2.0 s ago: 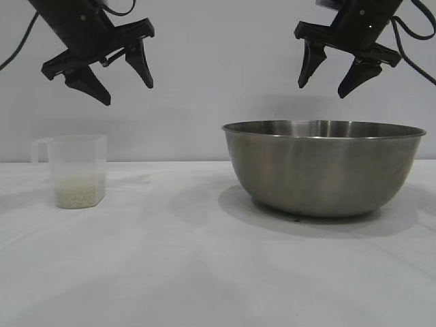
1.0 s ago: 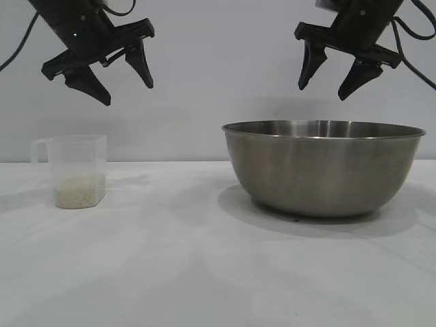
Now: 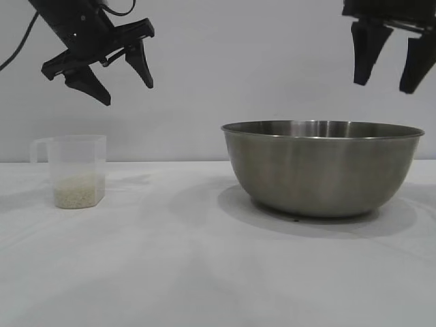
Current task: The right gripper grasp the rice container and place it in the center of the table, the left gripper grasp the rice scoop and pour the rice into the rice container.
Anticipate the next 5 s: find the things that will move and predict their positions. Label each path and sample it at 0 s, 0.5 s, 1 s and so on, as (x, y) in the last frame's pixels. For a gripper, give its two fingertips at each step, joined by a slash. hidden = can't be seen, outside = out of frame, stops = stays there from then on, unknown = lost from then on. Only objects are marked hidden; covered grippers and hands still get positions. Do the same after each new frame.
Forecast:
stainless steel bowl: (324, 168) (323, 168) (305, 164) (273, 157) (234, 172) (230, 177) stops
right gripper: (360, 84)/(407, 93) (358, 143)/(409, 149) (365, 158)/(377, 160) (339, 151)/(348, 156) (300, 162)/(319, 172) (289, 149)/(339, 167) (311, 114)/(367, 126) outside outside outside outside

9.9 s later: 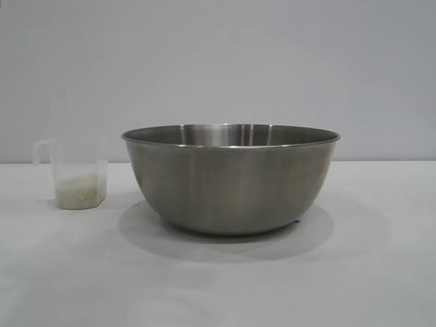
clear plastic measuring cup: (75, 171) (75, 171) (75, 171) (75, 171) (75, 171) (75, 171) (79, 170) (84, 170) (89, 169) (134, 86) (176, 44)
left gripper: outside outside outside outside (13, 152)/(9, 147) (38, 151)/(31, 149) (49, 148)/(43, 147) (57, 145)/(52, 142) (65, 142)/(61, 138) (116, 57)/(112, 54) (169, 10)/(164, 5)

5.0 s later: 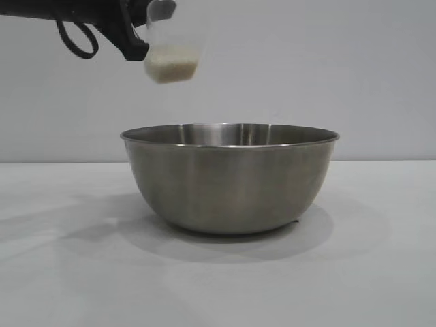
clear plastic measuring cup: (176, 44) (191, 54) (215, 49) (217, 48) (208, 46) (207, 45) (196, 35) (162, 35) (123, 83) (85, 131) (80, 154)
left gripper: (169, 10)/(164, 5) (208, 14)/(207, 5) (243, 11)/(243, 1) (241, 12)/(244, 3) (240, 13)/(244, 3) (239, 12)/(243, 3) (213, 3)/(215, 0) outside outside (68, 108)/(64, 103) (60, 132)/(56, 127)

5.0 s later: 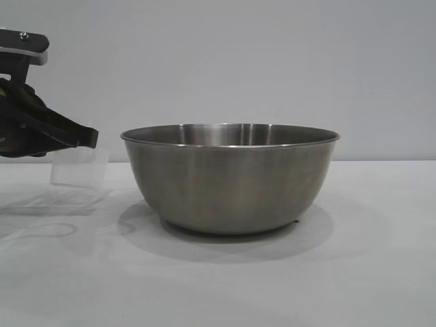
clear plastic measuring cup: (80, 154) (72, 168) stops
left gripper: (60, 132)/(56, 127) (47, 148)/(43, 143) (39, 145)/(33, 131) (30, 141)/(23, 118) (22, 138)/(14, 106) (50, 123)/(32, 83) (100, 100)/(94, 62) (100, 49)/(76, 34) outside outside outside

